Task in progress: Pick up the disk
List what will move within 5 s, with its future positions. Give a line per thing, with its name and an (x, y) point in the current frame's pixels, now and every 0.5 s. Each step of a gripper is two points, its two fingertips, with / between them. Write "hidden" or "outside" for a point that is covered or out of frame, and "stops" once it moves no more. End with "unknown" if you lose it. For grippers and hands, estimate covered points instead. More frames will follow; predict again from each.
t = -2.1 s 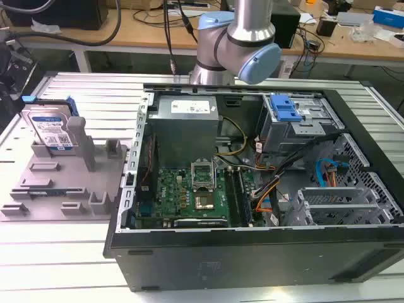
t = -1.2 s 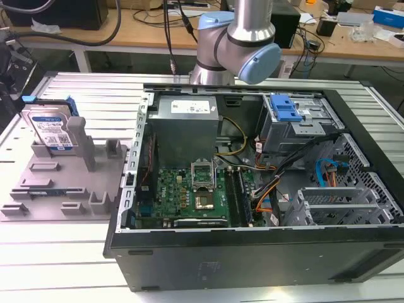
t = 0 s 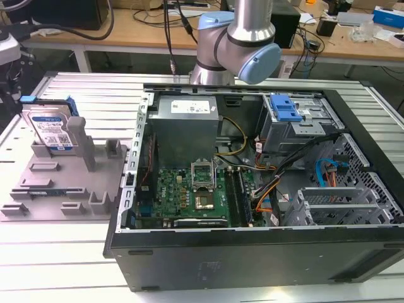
robot gripper: (14, 113)/(22, 110) (13, 112)/(22, 110) (14, 110)/(24, 110) (15, 109)/(28, 109) (16, 109)/(28, 109) (16, 109)/(28, 108) (16, 109)/(28, 107) (15, 111)/(28, 107) (13, 116)/(27, 107) (11, 121)/(25, 107) (12, 122)/(25, 107)

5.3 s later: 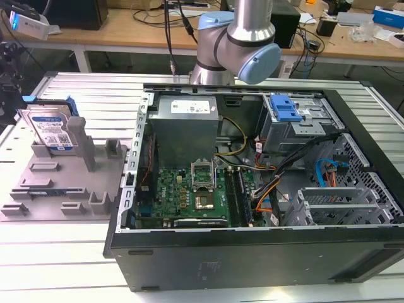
robot gripper: (12, 122)/(25, 107) (12, 122)/(25, 107) (12, 122)/(25, 107) (12, 122)/(25, 107) (19, 112)/(29, 98) (19, 106)/(29, 93) (17, 103)/(28, 91) (16, 103)/(27, 91) (16, 104)/(27, 92) (17, 104)/(28, 92) (19, 106)/(29, 94)

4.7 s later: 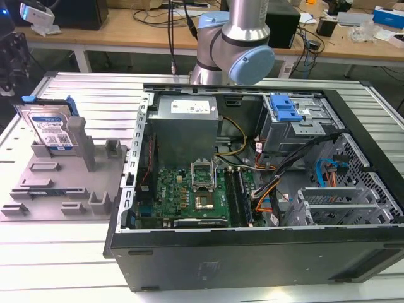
robot gripper: (18, 105)/(28, 93) (20, 107)/(30, 95) (22, 109)/(32, 97) (24, 110)/(33, 98) (25, 112)/(34, 100) (27, 114)/(36, 101) (27, 115)/(36, 102) stops

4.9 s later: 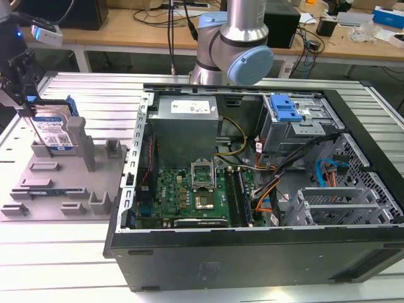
robot gripper: (28, 117)/(37, 104) (29, 118)/(38, 106) (30, 119)/(38, 107) (30, 120)/(38, 108) (30, 120)/(37, 110) (31, 120)/(36, 112) (31, 120)/(36, 113) stops

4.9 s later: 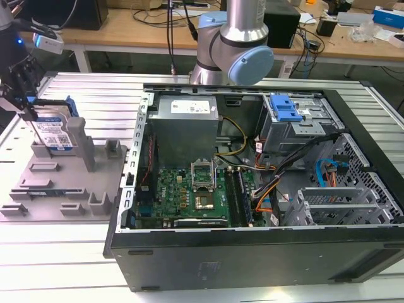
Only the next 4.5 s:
hard disk in blue caddy: (52, 127) (51, 124) (49, 121) (46, 114) (41, 106) (36, 96) (30, 84) (25, 73) (19, 59) (11, 42)
robot gripper: (31, 121)/(35, 116) (30, 118)/(34, 113) (29, 115)/(32, 110) (24, 107)/(28, 102) (19, 98)/(23, 93) (12, 85)/(17, 80) (4, 72)/(9, 68) (1, 60)/(3, 55) outside outside

